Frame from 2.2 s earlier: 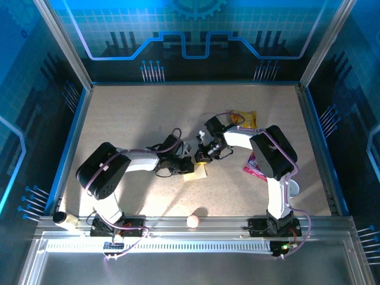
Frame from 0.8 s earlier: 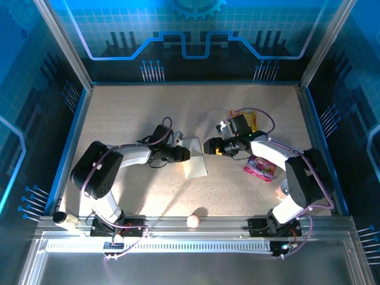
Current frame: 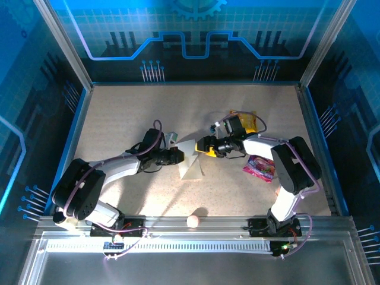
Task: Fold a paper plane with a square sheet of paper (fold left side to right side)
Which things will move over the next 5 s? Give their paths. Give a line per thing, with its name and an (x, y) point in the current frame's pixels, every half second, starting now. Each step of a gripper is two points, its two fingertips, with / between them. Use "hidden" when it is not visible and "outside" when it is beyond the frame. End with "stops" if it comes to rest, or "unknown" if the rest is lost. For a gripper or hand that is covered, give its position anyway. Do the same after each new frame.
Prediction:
white folded paper sheet: (189, 160) (188, 160) (187, 161) (186, 157) (188, 134) (194, 113) (185, 115) (182, 120) (179, 126) (175, 140) (178, 152)
robot's left gripper: (184, 157)/(185, 157) (184, 158)/(184, 158) (177, 164)/(181, 164) (177, 164)/(181, 163) (163, 138)/(176, 136) (167, 129)/(171, 128) (177, 123)/(179, 123) (177, 123)/(178, 123) (173, 131)/(174, 131) (165, 147)/(165, 147) (176, 156)/(177, 156)
robot's right gripper: (196, 149)/(205, 153) (186, 151)/(195, 155) (186, 152)/(192, 156) (189, 157)/(189, 158) (195, 135)/(195, 135) (201, 112)/(201, 112) (193, 114)/(194, 114) (193, 117)/(194, 117) (214, 120)/(227, 120) (231, 134)/(249, 134) (231, 137)/(249, 136)

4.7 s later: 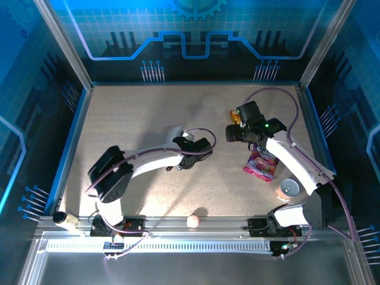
white folded paper sheet: (174, 146) (181, 157) (190, 163) stops
robot's left gripper: (169, 150)/(170, 150) (184, 159)/(185, 159) (197, 166)/(198, 166) (198, 163)/(209, 164) (177, 160)/(189, 158) (177, 165)/(188, 161) (177, 169)/(188, 165) (178, 170)/(189, 166) (180, 170)/(187, 168) (182, 167)/(188, 165) (184, 166)/(191, 164)
robot's right gripper: (231, 134)/(250, 134) (230, 137)/(249, 136) (232, 140)/(250, 140) (231, 148)/(247, 150) (214, 159)/(218, 161) (205, 158)/(206, 158) (202, 160)/(203, 160) (203, 163)/(203, 164) stops

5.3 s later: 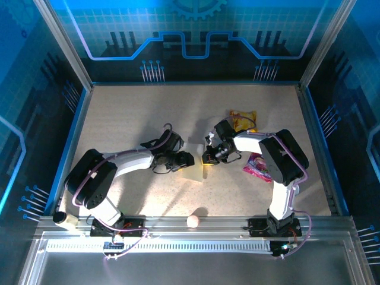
robot's left gripper: (185, 167)/(193, 164) (188, 167)/(189, 166) (188, 166)/(188, 166) (189, 166)/(189, 166) (190, 167)/(191, 167) (191, 168)/(191, 167) (183, 164)/(190, 160) (186, 154)/(189, 153) (200, 158)/(201, 158) (200, 161)/(200, 161) (200, 161)/(200, 161)
robot's right gripper: (203, 163)/(203, 164) (203, 162)/(204, 162) (208, 162)/(219, 156) (199, 192)/(209, 176) (191, 188)/(200, 173) (190, 177)/(195, 170) (195, 173)/(196, 173) (198, 180)/(199, 179) (196, 180)/(196, 179) (198, 178)/(198, 178) (202, 174)/(202, 173)

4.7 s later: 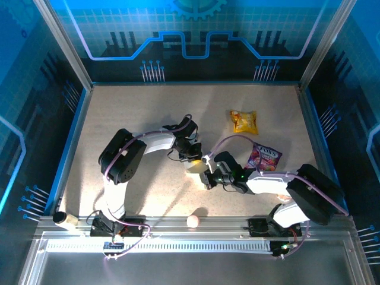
robot's left gripper: (200, 161)/(200, 161) (200, 161)/(200, 161) (200, 161)/(200, 161) (200, 161)/(200, 161) (200, 161)/(200, 161) (200, 161)/(200, 161) (200, 161)/(201, 161) (196, 151)/(199, 150) (187, 164)/(190, 164) (195, 169)/(197, 168) (195, 172)/(197, 171)

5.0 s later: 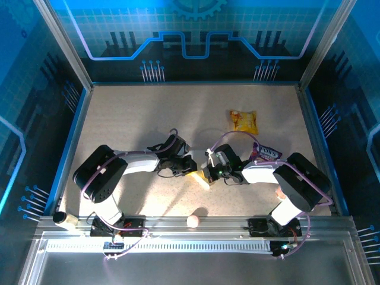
robot's right gripper: (204, 172)/(205, 172) (204, 172)/(205, 172) (204, 172)/(205, 172) (202, 167)/(208, 165) (206, 172)/(206, 172) (205, 182)/(205, 182) (206, 186)/(206, 186) (206, 187)/(206, 187) (206, 188)/(206, 188) (203, 183)/(204, 183) (203, 185)/(203, 185)

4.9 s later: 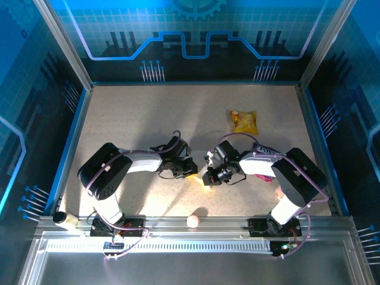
robot's left gripper: (195, 174)/(197, 174) (195, 175)/(197, 174) (195, 175)/(197, 174) (195, 175)/(197, 174) (195, 175)/(197, 174) (194, 174)/(196, 173) (196, 176)/(197, 175) (200, 179)/(200, 179) (199, 178)/(199, 178) (195, 175)/(195, 175) (181, 165)/(181, 165)
robot's right gripper: (203, 184)/(203, 184) (204, 187)/(204, 187) (204, 188)/(204, 188) (210, 190)/(210, 190) (206, 183)/(206, 183) (207, 185)/(207, 185) stops

